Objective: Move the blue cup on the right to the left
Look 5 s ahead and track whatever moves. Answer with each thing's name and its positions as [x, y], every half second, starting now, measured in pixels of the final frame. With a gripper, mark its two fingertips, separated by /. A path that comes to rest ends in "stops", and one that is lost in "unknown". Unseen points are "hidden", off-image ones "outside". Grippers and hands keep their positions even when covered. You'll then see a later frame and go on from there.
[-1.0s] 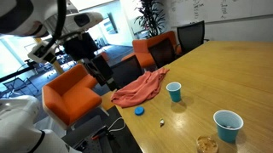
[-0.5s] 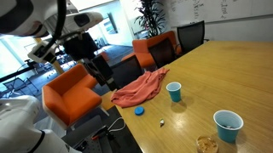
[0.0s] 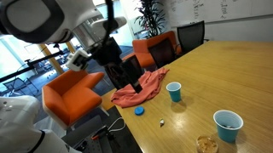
blue plastic cup: [228, 126] [228, 126] [228, 126] [228, 126] [228, 126] [228, 126] [228, 126] [228, 126] [227, 126] [224, 125] [214, 114]
gripper: [141, 90]/[126, 86] [181, 91]/[159, 88] [209, 96]/[184, 91] [227, 107]/[200, 100] [234, 111]/[207, 104] [234, 110]/[208, 103] [228, 112]/[205, 106] [224, 119]/[203, 112] [219, 121]/[207, 116] [214, 119]/[213, 118] [206, 108]/[205, 108]

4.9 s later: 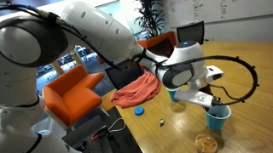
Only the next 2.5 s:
blue plastic cup: [217, 116] [192, 104] [179, 106] [175, 109] [174, 113] [174, 113]
gripper: [208, 110]/[207, 110] [184, 100]/[184, 100] [172, 103]/[172, 103] [167, 107]/[167, 107] [171, 108]/[166, 108] [172, 99]/[159, 101]

